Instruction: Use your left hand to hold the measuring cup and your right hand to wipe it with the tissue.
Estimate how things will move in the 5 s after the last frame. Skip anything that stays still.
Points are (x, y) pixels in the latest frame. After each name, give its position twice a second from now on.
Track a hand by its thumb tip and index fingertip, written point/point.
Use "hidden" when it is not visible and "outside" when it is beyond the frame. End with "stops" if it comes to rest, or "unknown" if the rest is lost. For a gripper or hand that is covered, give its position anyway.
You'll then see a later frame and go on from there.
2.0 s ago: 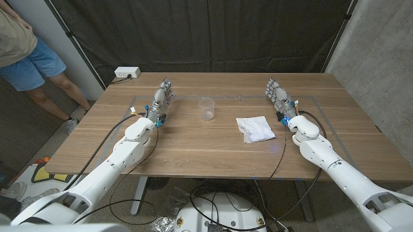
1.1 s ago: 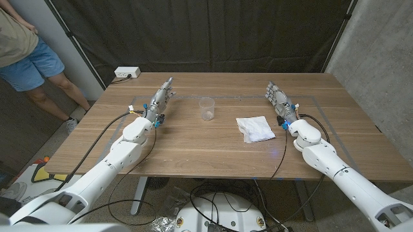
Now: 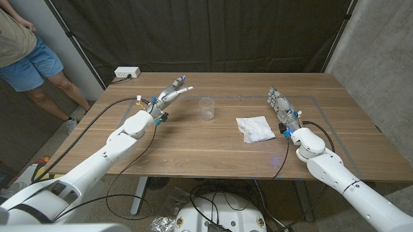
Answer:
left robot hand: (193, 88)/(185, 76) (201, 95)/(192, 77) (205, 102)/(198, 81) (204, 107)/(201, 85) (204, 110)/(200, 90) (206, 112)/(202, 93) (211, 113)/(209, 95) (217, 111)/(215, 96) (219, 108)/(217, 98) (219, 106)/(216, 96) (220, 105)/(217, 95)
right robot hand: (272, 87)/(269, 93) (273, 89)/(270, 95) (274, 89)/(270, 95) (274, 90)/(270, 96) (274, 91)/(270, 97) (275, 92)/(271, 98) (275, 93)/(271, 99) (276, 93)/(272, 99) (274, 94)/(271, 97) (267, 98)/(268, 95) (258, 105)/(265, 99)
human hand on the right: (34, 27)/(35, 32) (32, 27)/(32, 34) outside outside outside outside outside (32, 31)/(28, 36) (41, 32)/(38, 37) (47, 34)/(44, 38) (55, 34)/(53, 39)

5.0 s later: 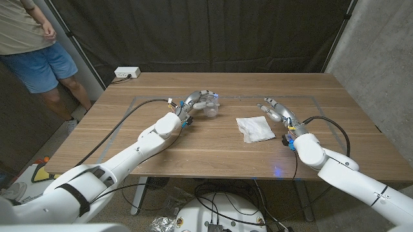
white paper tissue: (256, 129) (256, 129) (256, 129) (256, 129) (256, 129) (256, 130) (257, 131) (259, 133) (258, 123) (256, 115) (255, 110)
left robot hand: (220, 105)/(217, 95) (221, 104)/(218, 94) (221, 104)/(219, 94) (220, 104)/(218, 93) (219, 103)/(217, 93) (219, 103)/(217, 93) (219, 103)/(217, 93) (219, 102)/(218, 92) (220, 102)/(219, 92) (223, 101)/(222, 92) (226, 100)/(227, 92)
right robot hand: (258, 105)/(265, 99) (250, 110)/(258, 101) (246, 118)/(253, 106) (246, 126)/(253, 114) (248, 132)/(252, 120) (250, 135)/(253, 123) (252, 133)/(254, 126) (253, 129)/(255, 125) (254, 118)/(258, 114) (254, 110)/(258, 107) (254, 107)/(258, 102)
human hand on the right: (55, 34)/(53, 39) (59, 39)/(57, 44) (42, 43)/(41, 48) (35, 45)/(35, 51) (27, 41)/(26, 46) (19, 34)/(18, 39) outside outside outside outside outside
human hand on the left: outside outside outside (28, 63)/(37, 67) outside (12, 76)/(17, 81) (6, 88)/(12, 93) (12, 79)/(21, 85) (9, 82)/(18, 87) (8, 81)/(16, 86) (7, 81)/(14, 86)

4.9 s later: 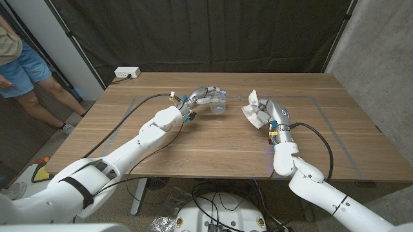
clear plastic measuring cup: (217, 102) (221, 102) (225, 101) (229, 102) (234, 103) (237, 103) (239, 102) (240, 101) (240, 99) stops
white paper tissue: (255, 111) (256, 108) (257, 107) (257, 105) (255, 102) (253, 102) (253, 104) (253, 107) (252, 110) stops
left robot hand: (225, 101)/(226, 92) (228, 100)/(229, 92) (232, 99)/(234, 91) (236, 100)/(239, 91) (242, 100)/(244, 92) (244, 101)/(246, 92) (246, 101)/(248, 92) (247, 99)/(249, 91) (247, 97)/(250, 88) stops

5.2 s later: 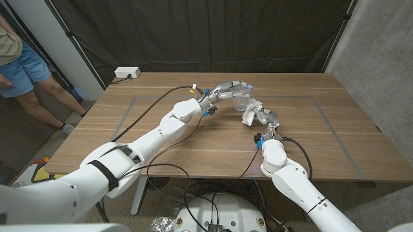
clear plastic measuring cup: (241, 98) (242, 99) (242, 102) (243, 102) (243, 99) (242, 96) (239, 94) (237, 94) (231, 96) (226, 99) (221, 102)
white paper tissue: (252, 111) (253, 103) (254, 97) (254, 97) (254, 97) (252, 99) (250, 102) (255, 102) (262, 99) (263, 101) (262, 105)
left robot hand: (249, 96)/(252, 87) (250, 97)/(252, 89) (250, 100)/(252, 91) (251, 100)/(253, 91) (251, 97)/(254, 88) (250, 94)/(253, 85) (247, 92)/(251, 82) (246, 92)/(248, 82) (241, 95)/(242, 85) (235, 98)/(236, 88) (230, 102)/(231, 91)
right robot hand: (253, 108)/(257, 106) (254, 100)/(259, 97) (255, 93)/(260, 90) (256, 93)/(261, 91) (257, 95)/(261, 93) (255, 99)/(260, 96) (254, 102)/(259, 99) (257, 99)/(263, 96) (264, 96)/(270, 94) (266, 97)/(272, 94) (264, 101)/(270, 97)

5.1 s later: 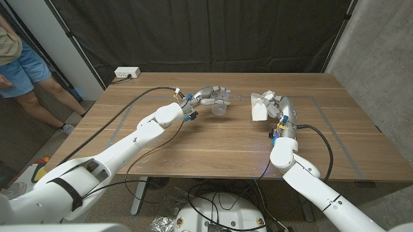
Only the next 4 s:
clear plastic measuring cup: (220, 102) (216, 105) (213, 106) (211, 108) stops
white paper tissue: (261, 106) (260, 110) (258, 113) (256, 115) (255, 117) (254, 119) (253, 121) stops
left robot hand: (229, 103)/(230, 92) (226, 106)/(226, 94) (223, 109)/(223, 96) (220, 111)/(220, 98) (218, 113)/(218, 98) (218, 114)/(216, 94) (219, 111)/(216, 91) (217, 104)/(213, 87) (216, 98)/(210, 83)
right robot hand: (264, 102)/(270, 97) (261, 105)/(267, 101) (259, 108)/(263, 103) (256, 110)/(260, 106) (253, 113)/(258, 108) (248, 114)/(255, 108) (244, 115)/(255, 105) (242, 108)/(252, 101) (241, 102)/(249, 97)

